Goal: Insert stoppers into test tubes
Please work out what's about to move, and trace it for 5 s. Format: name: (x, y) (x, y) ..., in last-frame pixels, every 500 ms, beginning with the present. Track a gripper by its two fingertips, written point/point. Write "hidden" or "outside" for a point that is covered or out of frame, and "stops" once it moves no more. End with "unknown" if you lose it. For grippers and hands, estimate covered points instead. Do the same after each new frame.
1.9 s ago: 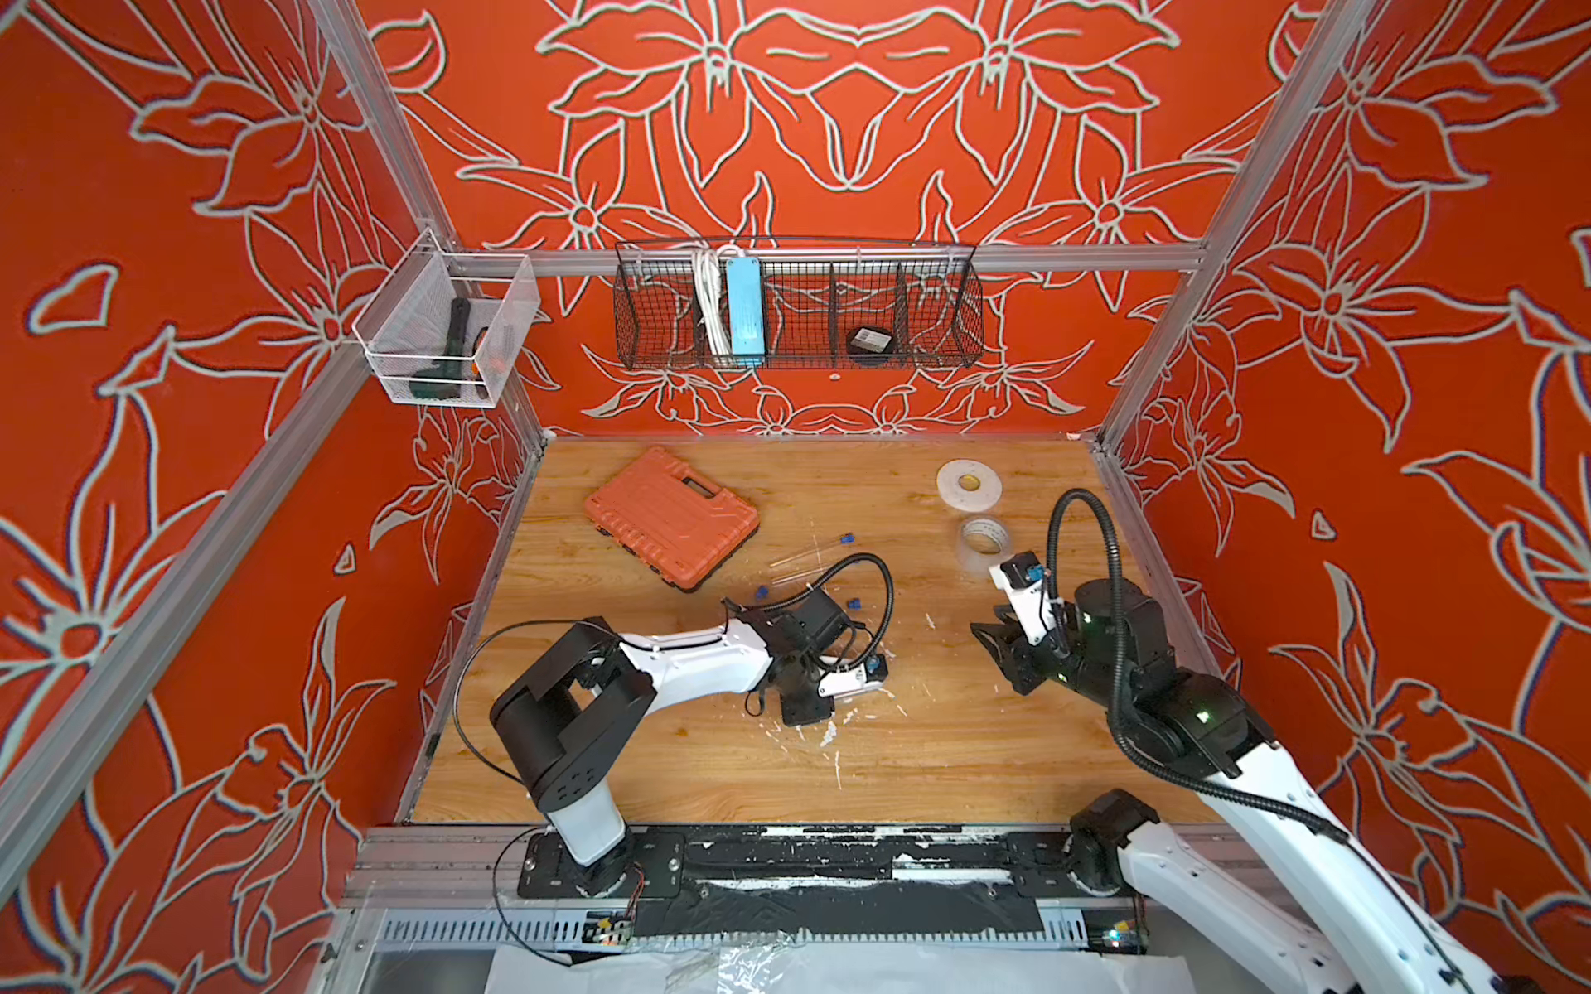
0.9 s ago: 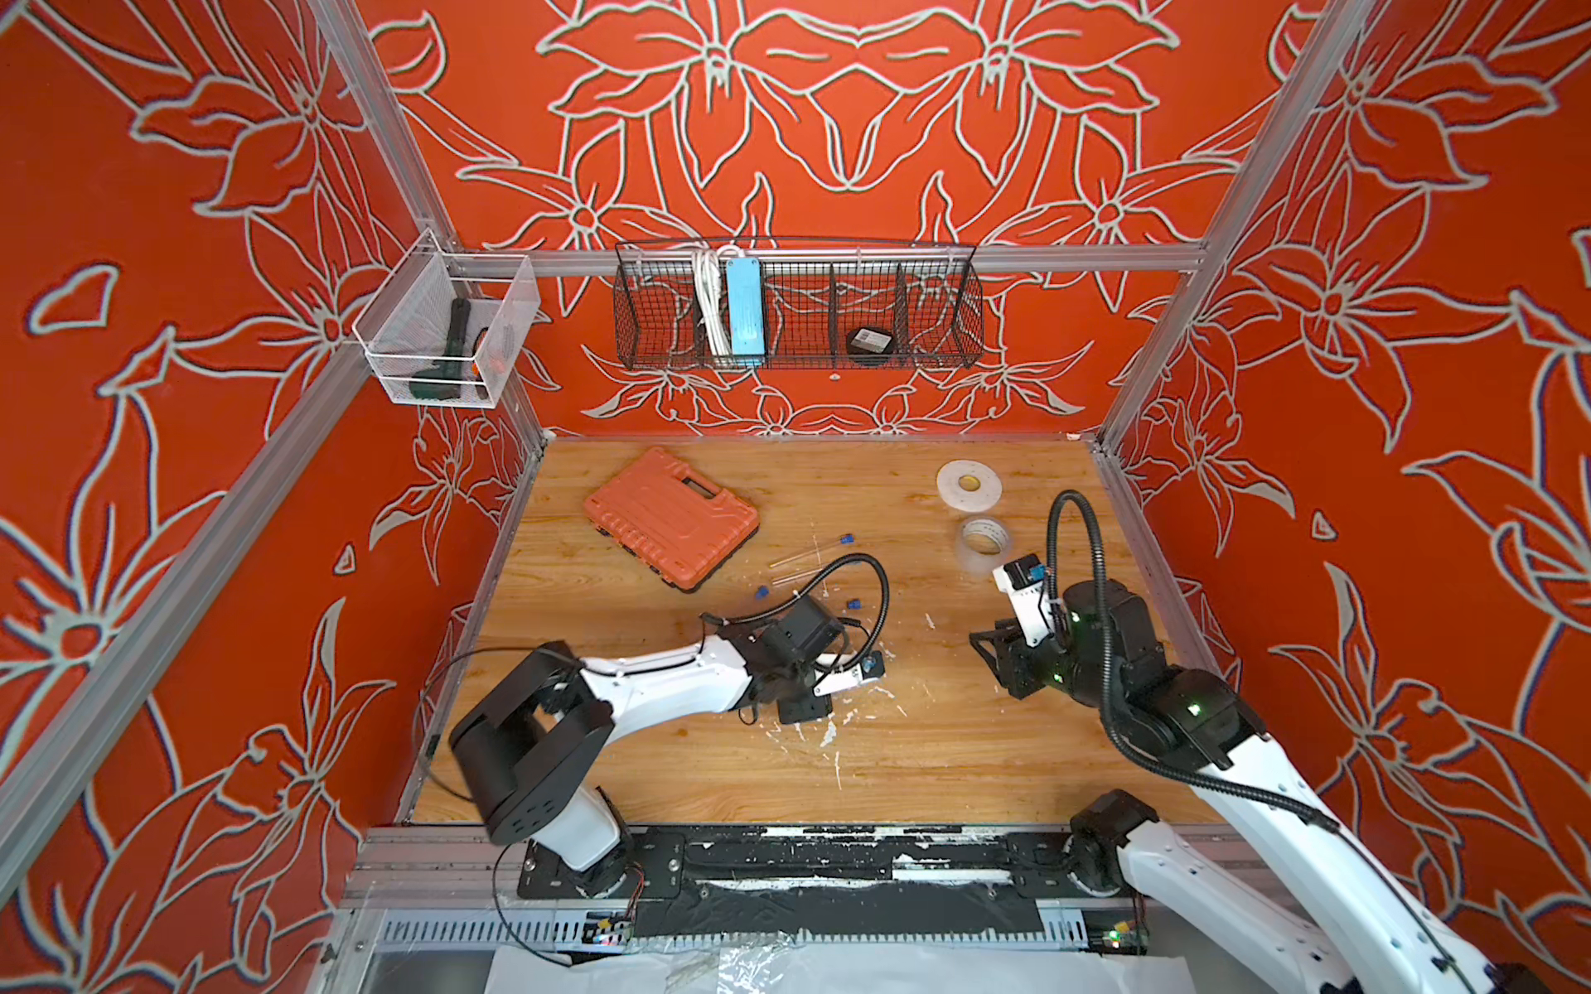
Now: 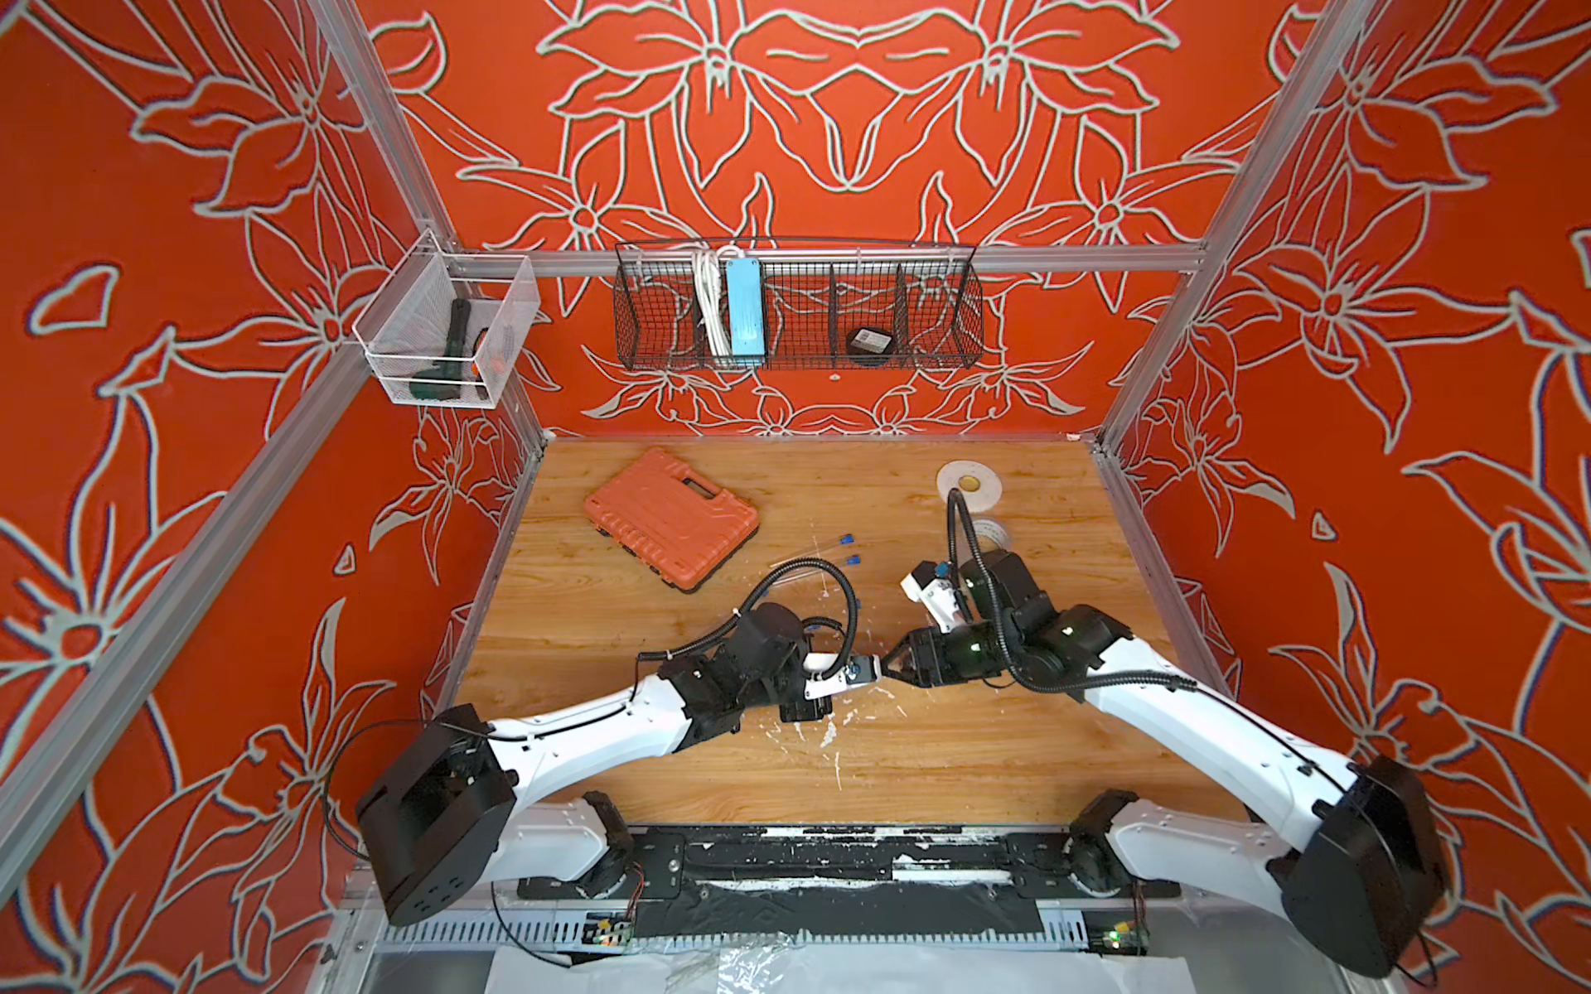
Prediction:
left gripper: (805, 706)/(808, 721) (808, 703)/(810, 718) (807, 703)/(809, 718) (806, 703)/(808, 718) (805, 703)/(808, 718) (782, 671)/(788, 684) (752, 632)/(763, 642) (740, 628)/(752, 638) stops
right gripper: (883, 671)/(883, 661) (880, 666)/(880, 656) (877, 665)/(877, 655) (874, 664)/(874, 654) (873, 663)/(873, 654) (880, 643)/(882, 632) (888, 617)/(895, 604) (876, 619)/(880, 603) (855, 615)/(857, 598) stops

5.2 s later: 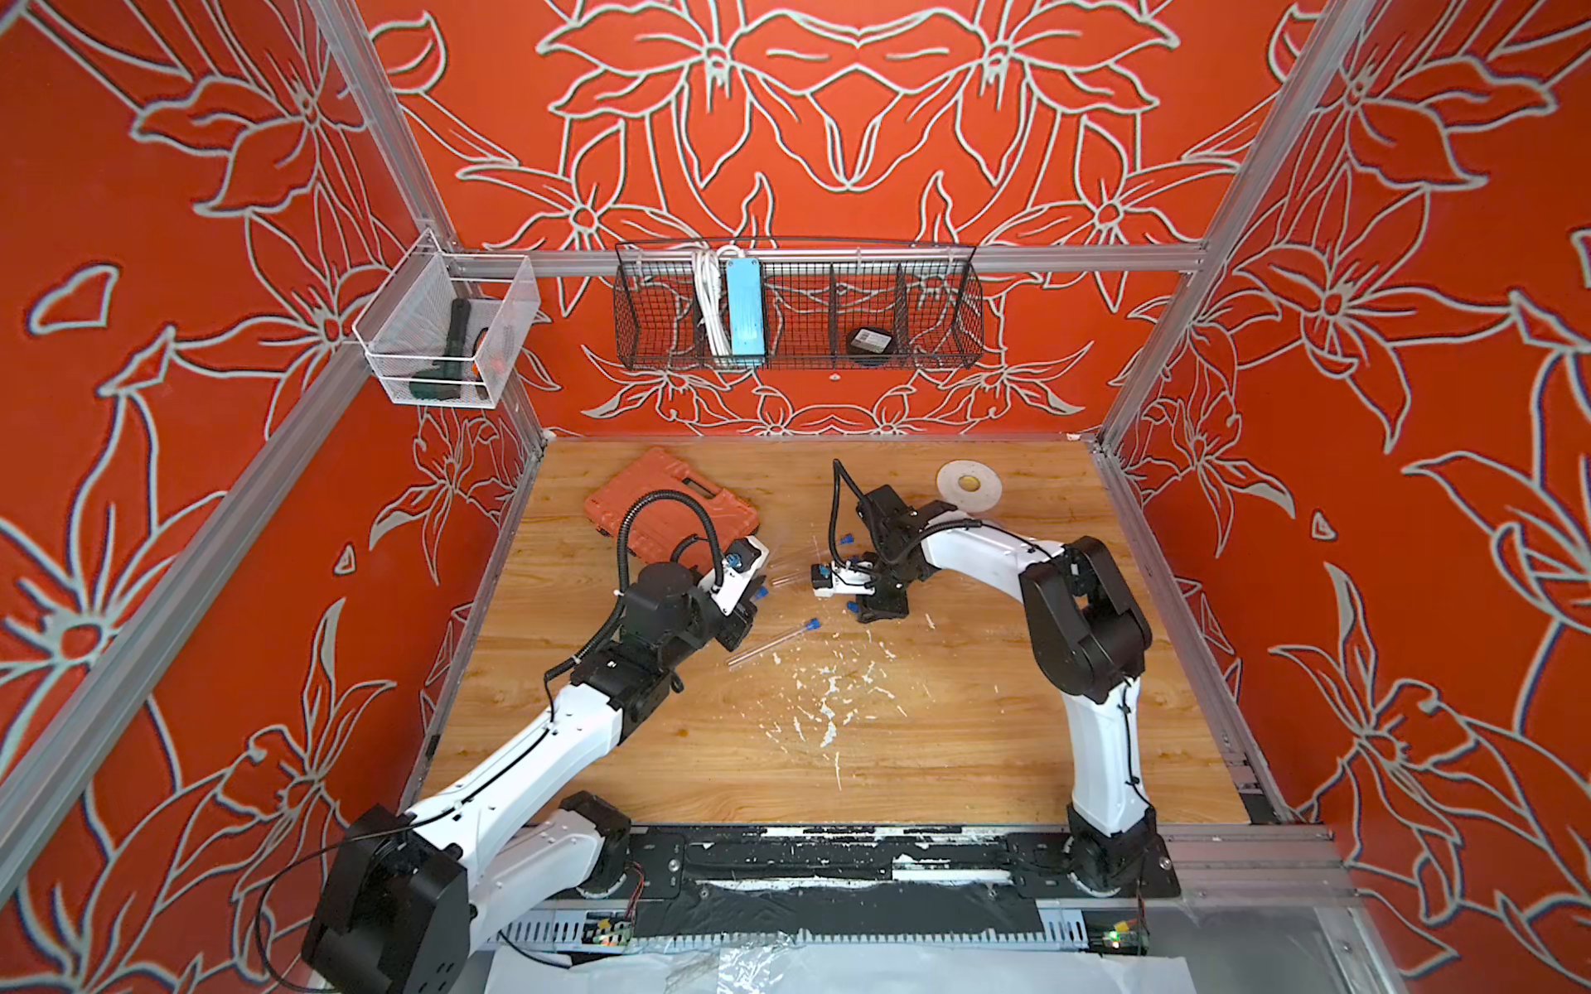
clear test tube with blue stopper: (815, 609) (815, 604) (815, 596) (815, 592) (825, 591) (852, 618) (861, 655) (843, 670) (831, 668) (825, 669) (821, 686)
left gripper: (736, 629)/(748, 639) (736, 629)/(748, 639) (736, 629)/(748, 639) (736, 629)/(748, 639) (738, 636)/(750, 646) (750, 662)/(757, 676) (770, 697)/(771, 714) (775, 711)/(773, 729) stops
right gripper: (848, 614)/(850, 601) (850, 611)/(853, 601) (848, 609)/(853, 599) (846, 607)/(851, 597) (858, 610)/(863, 600) (887, 637)/(892, 627) (901, 676)/(906, 666) (882, 684)/(887, 674) (869, 678)/(874, 668) (862, 679)/(867, 669) (859, 694)/(861, 684)

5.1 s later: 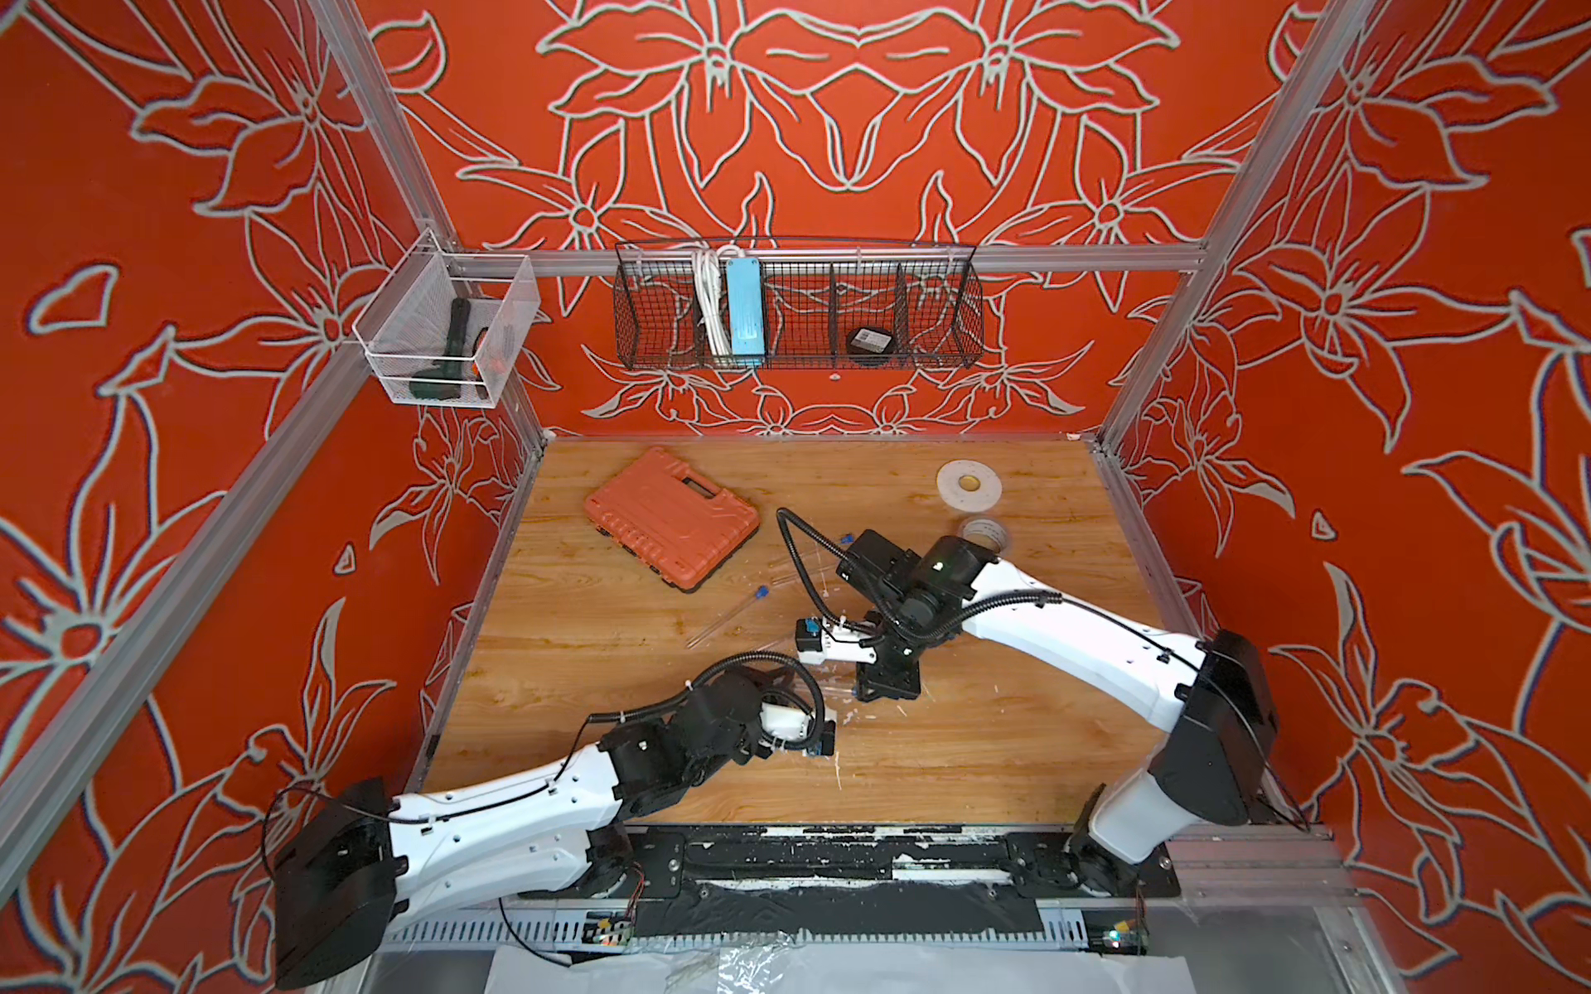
clear test tube with blue stopper: (820, 691) (818, 691) (828, 697) (850, 709) (843, 670) (831, 646) (825, 639) stops
left gripper: (778, 721)/(771, 743) (776, 716)/(768, 741) (793, 706)/(784, 729) (830, 686)/(818, 704) (809, 671)/(810, 685) (810, 653)/(824, 665) (823, 636)/(839, 652) stops
right gripper: (858, 698)/(860, 688) (853, 703)/(858, 693) (827, 688)/(835, 671) (777, 655)/(785, 629) (870, 582)/(877, 569) (905, 570)/(908, 561) (870, 598)/(871, 585) (850, 607)/(850, 592) (843, 605)/(843, 591) stops

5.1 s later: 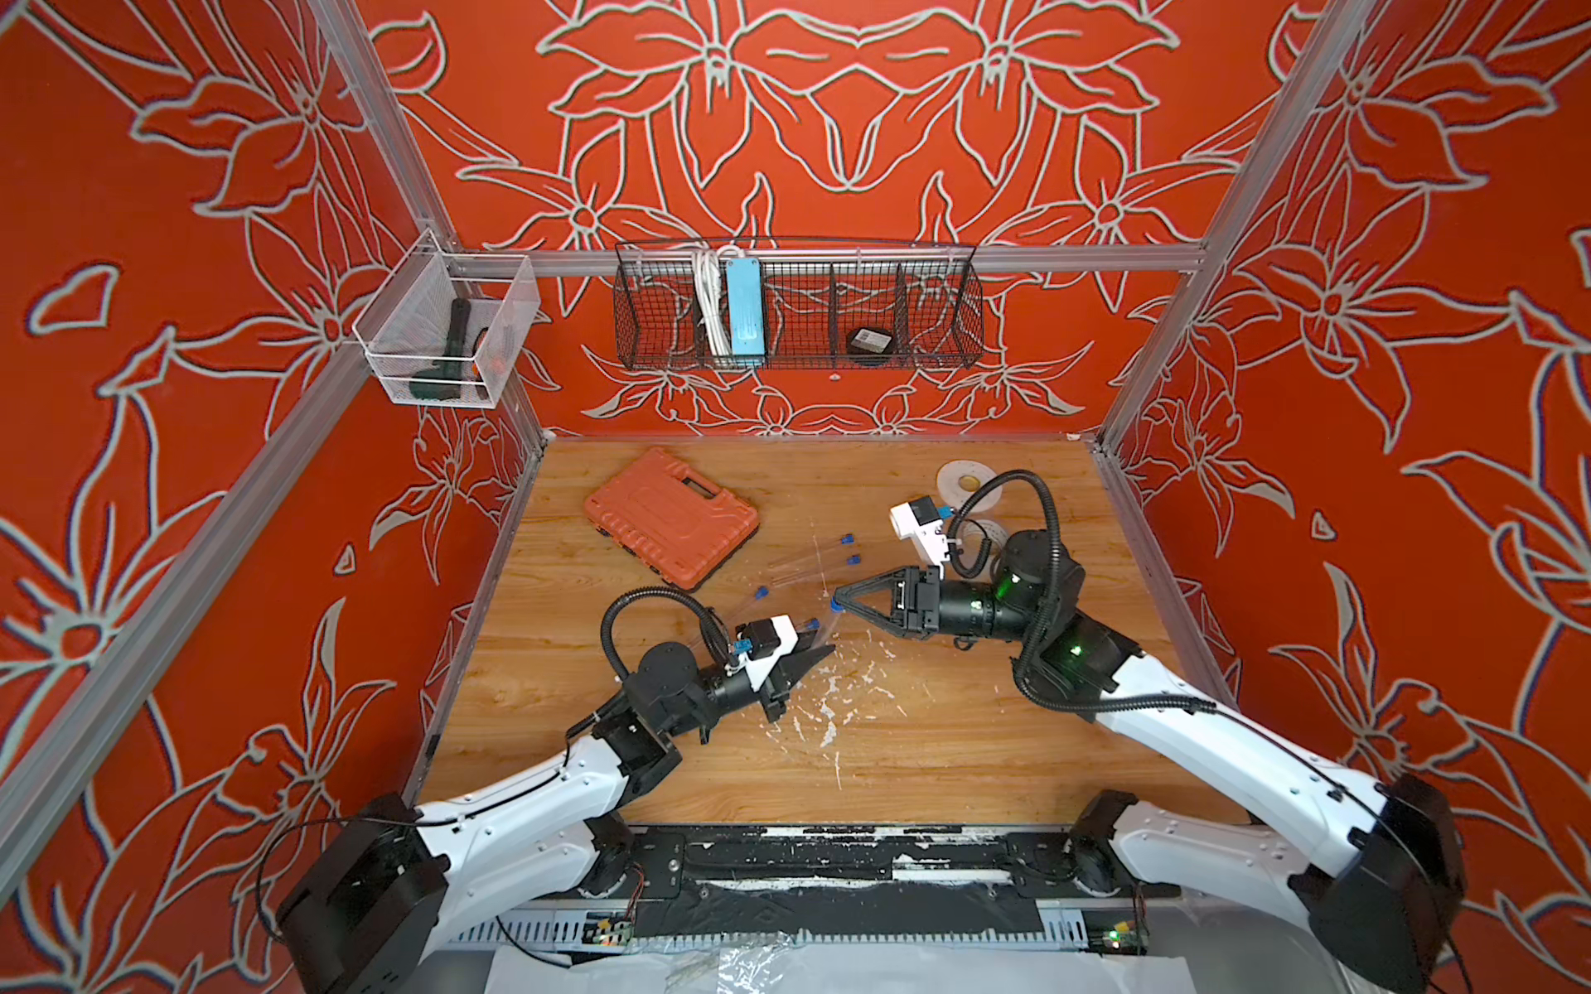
clear test tube with blue stopper: (813, 634) (812, 632) (810, 631) (815, 630) (820, 629) (834, 633) (844, 644) (848, 657) stops
left gripper: (818, 629)/(835, 646) (817, 629)/(833, 645) (815, 629)/(830, 644) (815, 629)/(831, 639) (818, 629)/(835, 636) (822, 638)/(835, 649) (821, 656)/(832, 668) (824, 666)/(833, 678) (824, 663)/(834, 681) (827, 655)/(841, 674) (734, 610)/(751, 617)
right gripper: (833, 601)/(833, 589) (833, 600)/(833, 589) (833, 599)/(833, 589) (841, 597)/(841, 587) (850, 594)/(850, 584) (916, 596)/(919, 586) (977, 621)/(980, 611) (1010, 641)/(1013, 631) (1019, 650)/(1022, 640) (1014, 640)/(1016, 630) (1030, 618)/(1038, 606)

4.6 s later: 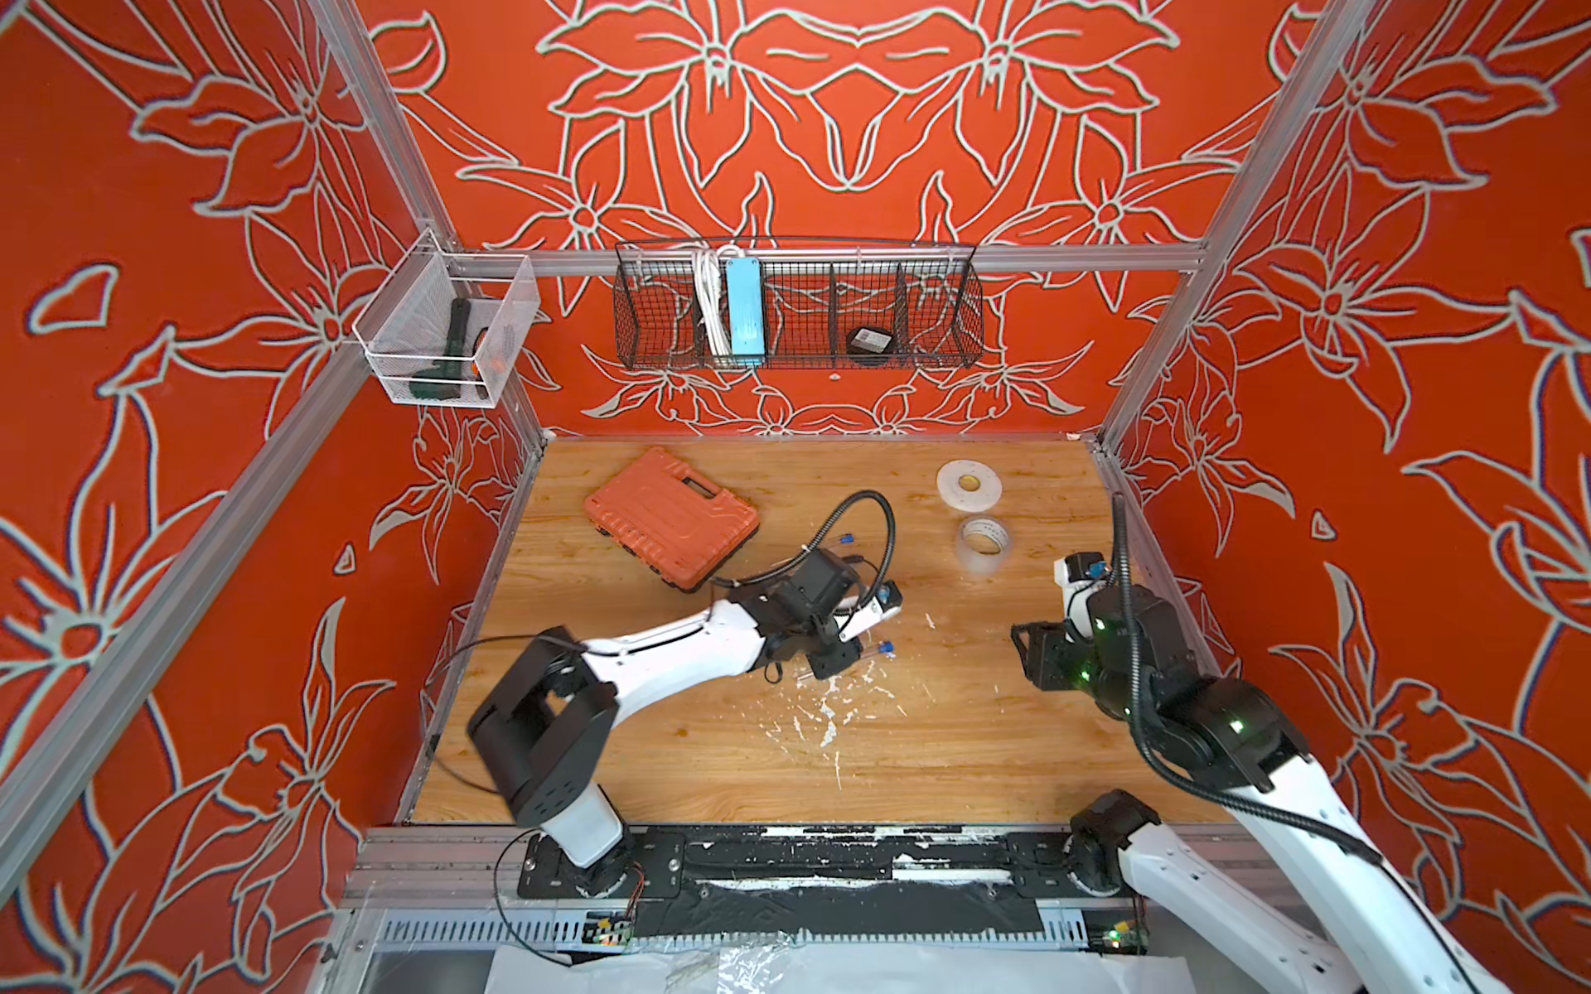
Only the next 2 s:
left gripper: (828, 654)/(843, 671) (711, 599)/(728, 604) (668, 601)/(691, 600) (641, 598)/(679, 597) (634, 596)/(681, 596)
right gripper: (1012, 636)/(1014, 626) (1034, 614)/(1044, 601) (1023, 600)/(1039, 592) (1013, 586)/(1044, 583) (1009, 581)/(1049, 579)

